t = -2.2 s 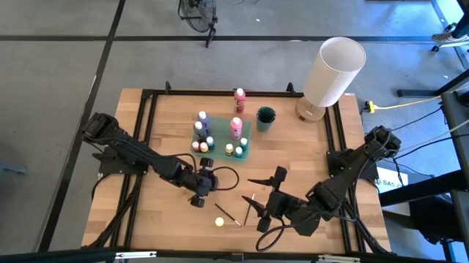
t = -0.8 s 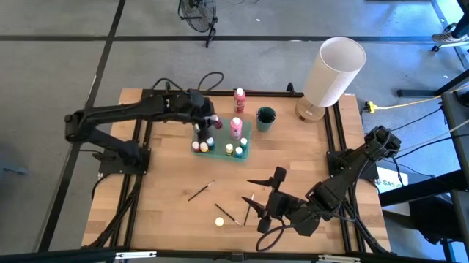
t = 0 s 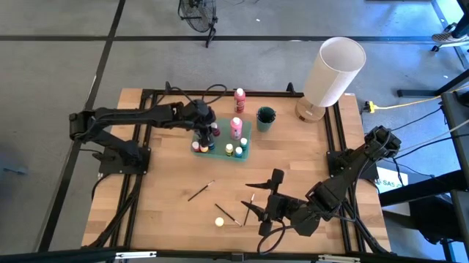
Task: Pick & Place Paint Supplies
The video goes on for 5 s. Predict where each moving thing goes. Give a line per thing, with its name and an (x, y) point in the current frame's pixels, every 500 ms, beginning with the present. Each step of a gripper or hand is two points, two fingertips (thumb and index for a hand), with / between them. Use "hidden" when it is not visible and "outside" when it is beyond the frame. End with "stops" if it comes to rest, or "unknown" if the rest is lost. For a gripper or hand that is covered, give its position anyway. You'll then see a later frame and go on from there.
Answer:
small magenta paint bottle: (215, 130) (218, 134) (218, 134) (218, 134) (219, 138) (220, 143) (218, 147) stops
robot's left gripper: (215, 124)/(217, 129) (218, 129)/(219, 134) (218, 129)/(219, 134) (218, 129)/(219, 134) (221, 130)/(222, 135) (221, 140)/(222, 145) (218, 142)/(219, 148) (218, 147)/(219, 152) (219, 147)/(219, 153) (218, 147)/(218, 154) (219, 143)/(220, 151)

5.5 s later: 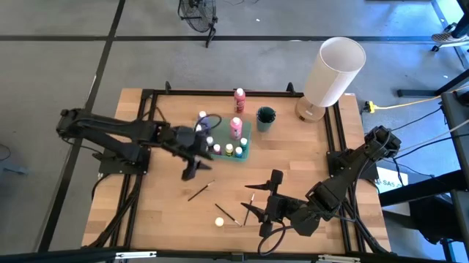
robot's left gripper: (213, 159)/(212, 168) (206, 183)/(207, 190) (210, 175)/(212, 183) (211, 176)/(213, 184) (210, 177)/(213, 184) (207, 177)/(210, 184) (205, 177)/(208, 184) (208, 175)/(210, 182) stops

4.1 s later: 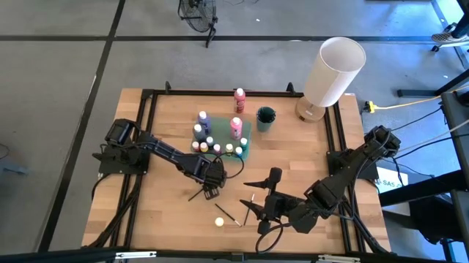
thin black paintbrush: (202, 191) (202, 191) (201, 190) (201, 190) (197, 184) (197, 183) (194, 184) (192, 182) (192, 182) (196, 189) (203, 194)
robot's left gripper: (210, 175)/(213, 182) (211, 174)/(213, 181) (209, 175)/(212, 181) (210, 176)/(211, 180) (210, 178)/(210, 178) (210, 179)/(210, 179) (211, 180)/(211, 180) (208, 165)/(208, 165) (204, 181)/(204, 181) (200, 191)/(200, 191) (206, 196)/(206, 196)
robot's right gripper: (240, 200)/(244, 184) (240, 200)/(244, 184) (240, 203)/(243, 187) (240, 203)/(243, 187) (240, 203)/(243, 187) (240, 203)/(243, 187) (240, 205)/(243, 188) (241, 199)/(245, 183) (226, 199)/(228, 183) (219, 201)/(219, 183) (213, 205)/(211, 188)

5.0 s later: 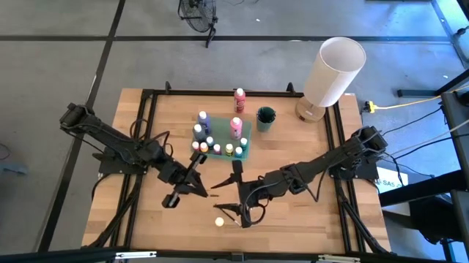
thin black paintbrush: (203, 194) (206, 188) (209, 188) (211, 189) (217, 189) (235, 178) (259, 159) (282, 140) (285, 131) (274, 120) (268, 111)
robot's left gripper: (206, 196)/(206, 196) (212, 188)/(212, 188) (214, 189)/(214, 189) (215, 190)/(215, 190) (218, 185)/(217, 188) (211, 147)/(212, 158) (202, 144)/(202, 155) (202, 148)/(201, 159) stops
robot's right gripper: (213, 205)/(211, 188) (213, 205)/(211, 187) (211, 195)/(210, 187) (211, 192)/(211, 191) (216, 197)/(216, 195) (247, 173)/(248, 172) (268, 153)/(269, 152) (285, 140)/(286, 140) (285, 131)/(286, 130) (272, 119)/(273, 119) (253, 108)/(254, 108)

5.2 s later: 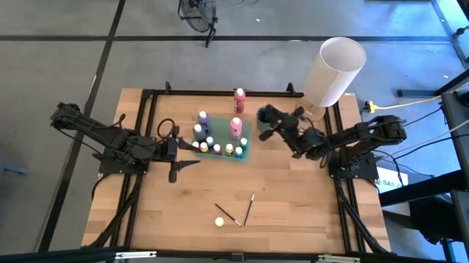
robot's left gripper: (200, 150)/(200, 161) (200, 149)/(200, 160) (200, 150)/(200, 160) (200, 150)/(200, 161) (200, 150)/(200, 161) (200, 150)/(200, 160) (199, 131)/(199, 141) (213, 106)/(213, 116) (224, 94)/(223, 102) (223, 82)/(223, 89) (230, 85)/(229, 96)
robot's right gripper: (266, 106)/(267, 106) (265, 104)/(266, 103) (264, 102)/(265, 102) (263, 105)/(264, 105) (261, 108)/(266, 104) (255, 112)/(263, 105) (252, 138)/(255, 127) (254, 163)/(255, 150) (256, 174)/(256, 161) (255, 170)/(255, 157) (254, 167)/(254, 154)

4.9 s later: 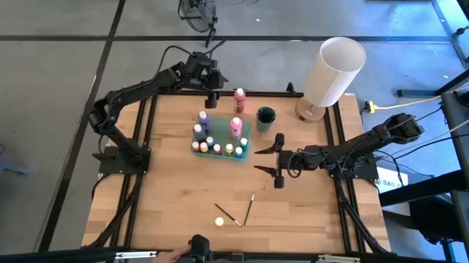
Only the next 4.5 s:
large dark pink paint bottle: (240, 101) (240, 101) (240, 101) (240, 101) (240, 101) (240, 101) (238, 100) (236, 100) (231, 103) (226, 107)
human hand: (183, 256)/(191, 246) (196, 249)/(205, 237) (200, 247)/(208, 235) (203, 247)/(211, 236) (202, 246)/(210, 235) outside outside outside outside outside
robot's left gripper: (228, 82)/(227, 93) (238, 85)/(238, 96) (239, 86)/(239, 96) (242, 87)/(242, 98) (240, 86)/(241, 96) (242, 89)/(242, 99) (243, 92)/(243, 98) (241, 93)/(241, 97) (234, 85)/(236, 90) (223, 93)/(225, 98)

